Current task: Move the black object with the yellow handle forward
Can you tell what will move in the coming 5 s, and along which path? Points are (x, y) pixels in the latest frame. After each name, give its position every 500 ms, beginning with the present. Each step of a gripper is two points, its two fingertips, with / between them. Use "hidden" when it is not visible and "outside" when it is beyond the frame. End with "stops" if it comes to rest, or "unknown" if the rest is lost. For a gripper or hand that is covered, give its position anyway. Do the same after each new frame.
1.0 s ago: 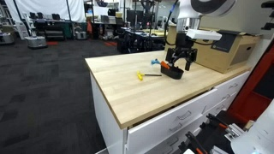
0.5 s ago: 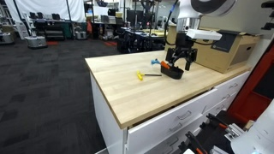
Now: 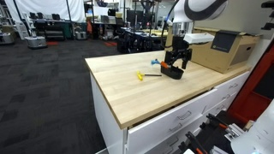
gripper: (182, 68)/(170, 71) (166, 65)/(159, 70) (160, 64)/(156, 70) (159, 62)/(156, 69) (147, 62)/(146, 69) (145, 68)/(147, 73) (146, 68)/(149, 73) (143, 73)/(146, 78) (143, 75)/(144, 76) (146, 75)/(146, 76) (148, 76)/(147, 77)

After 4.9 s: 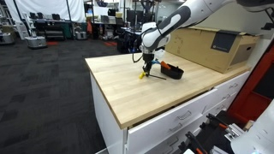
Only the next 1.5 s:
black hex key with yellow T-handle: (151, 76) (153, 80) (156, 82) (158, 84)
gripper: (148, 75)/(147, 76) (152, 79)/(151, 79) (159, 82)/(156, 83) (160, 75)/(151, 77)

